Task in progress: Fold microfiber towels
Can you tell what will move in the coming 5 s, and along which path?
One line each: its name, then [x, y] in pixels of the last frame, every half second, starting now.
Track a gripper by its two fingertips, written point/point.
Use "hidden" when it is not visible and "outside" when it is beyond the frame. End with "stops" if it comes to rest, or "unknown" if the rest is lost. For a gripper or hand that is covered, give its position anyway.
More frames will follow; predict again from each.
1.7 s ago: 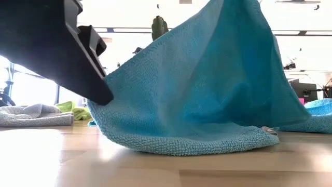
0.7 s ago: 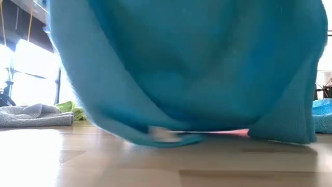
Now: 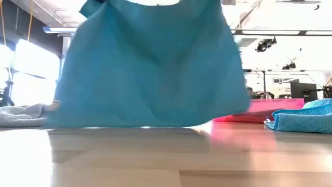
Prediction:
light blue microfiber towel: [150, 68] [154, 88] [158, 108] [166, 104] [149, 116] [144, 118] [132, 121] [143, 128] [143, 129] [136, 133] [133, 134]
robot's left gripper: outside [67, 19]/[67, 19] outside [6, 70]/[6, 70] [70, 87]/[70, 87] [78, 92]/[78, 92] [77, 94]/[76, 95] [72, 91]/[64, 96] [60, 120]/[49, 126] [15, 136]/outside outside
robot's right gripper: outside [254, 39]/[254, 39] outside [305, 87]/[305, 87] [247, 98]/[247, 98] [237, 99]/[237, 99] [240, 101]/[238, 99] [250, 92]/[249, 94] [266, 92]/[266, 95] [258, 88]/[261, 91] [247, 108]/[251, 108]

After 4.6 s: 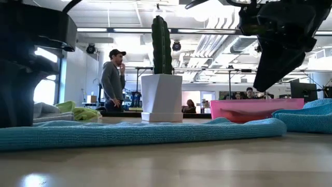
light blue microfiber towel: [135, 133] [133, 134] [131, 135] [130, 135] [134, 135] [135, 134] [141, 130] [160, 127] [179, 123] [213, 111] [204, 102]
robot's left gripper: [7, 138]/outside outside outside [7, 139]/outside [34, 135]/[24, 139] [39, 134]/[29, 138] [58, 132]/[53, 135] [49, 133]/[42, 136] [4, 102]/outside outside outside
robot's right gripper: [255, 89]/[258, 92] [244, 111]/[248, 110] [273, 116]/[275, 112] [272, 105]/[276, 110] [251, 106]/[259, 117] [237, 122]/[247, 133] [241, 125]/[248, 133] [243, 129]/[243, 129] [258, 114]/[258, 114] [255, 70]/[255, 70] [201, 61]/[201, 61]

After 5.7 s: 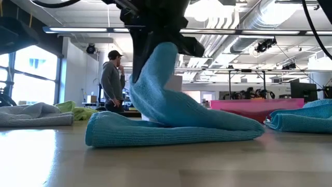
light blue microfiber towel: [169, 114] [169, 119] [169, 124] [169, 127] [169, 127] [168, 128] [171, 126] [192, 104] [227, 78] [250, 75] [252, 72]
robot's left gripper: outside outside [25, 84]/[9, 82] [48, 75]/[38, 66] [46, 72]/[32, 62] [5, 67]/outside [3, 67]/outside outside outside [127, 46]/[123, 36] [148, 59]/[145, 54]
robot's right gripper: [138, 81]/[138, 82] [132, 72]/[145, 79] [235, 94]/[228, 89] [237, 114]/[225, 111] [179, 119]/[169, 109] [159, 152]/[153, 135] [161, 154]/[162, 144] [171, 121]/[171, 121] [209, 45]/[209, 45] [232, 51]/[232, 51] [254, 55]/[254, 55]

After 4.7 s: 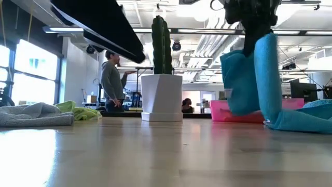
light blue microfiber towel: [253, 81] [251, 66] [255, 50] [258, 33] [247, 23] [244, 16] [247, 17] [250, 23] [202, 56] [200, 21] hidden
robot's left gripper: [142, 53]/[140, 45] [154, 61]/[153, 57] [197, 29]/[203, 26] outside outside outside outside outside [197, 11]/[197, 11] outside outside
robot's right gripper: [245, 57]/[245, 57] [251, 50]/[251, 50] [244, 34]/[244, 34] [240, 12]/[240, 12] outside outside outside outside [252, 20]/[245, 29] [245, 30]/[238, 36] [219, 3]/[218, 8]

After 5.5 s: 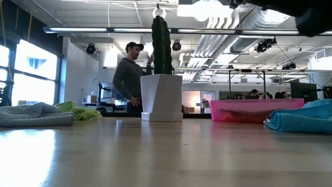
light blue microfiber towel: hidden hidden hidden hidden [158, 16] [190, 50] [181, 73] [159, 92] [141, 107] [138, 108] [135, 109]
robot's left gripper: outside outside outside outside outside [192, 13]/[192, 13] [161, 94]/[161, 94] [143, 88]/[143, 88] [143, 103]/[143, 103] [142, 116]/[142, 116] [137, 112]/[137, 113]
robot's right gripper: outside outside outside outside [220, 12]/[227, 10] outside [236, 3]/[235, 15] [200, 48]/[202, 64] [198, 67]/[203, 86] [179, 103]/[189, 118] [163, 117]/[174, 130]

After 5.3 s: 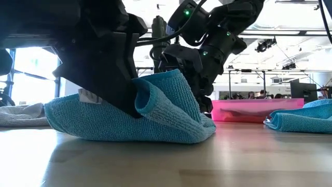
light blue microfiber towel: [134, 109] [138, 104] [143, 100] [174, 119] [191, 104] [204, 102] [217, 102] [242, 101] [260, 102] [262, 106] [259, 110]
robot's left gripper: [141, 108]/[141, 108] [140, 107]/[140, 107] [91, 97]/[90, 99] [55, 83]/[50, 87] [48, 48]/[45, 51] [48, 43]/[46, 46] [49, 40]/[46, 43] [50, 32]/[46, 35] [39, 26]/[34, 29] [37, 25]/[33, 28] [61, 34]/[59, 37]
robot's right gripper: [168, 126]/[176, 134] [173, 133]/[174, 133] [186, 119]/[186, 119] [191, 118]/[191, 118] [195, 85]/[195, 85] [207, 83]/[207, 83] [232, 90]/[232, 90] [257, 79]/[257, 79] [273, 92]/[273, 92] [270, 91]/[276, 89] [271, 96]/[272, 96]

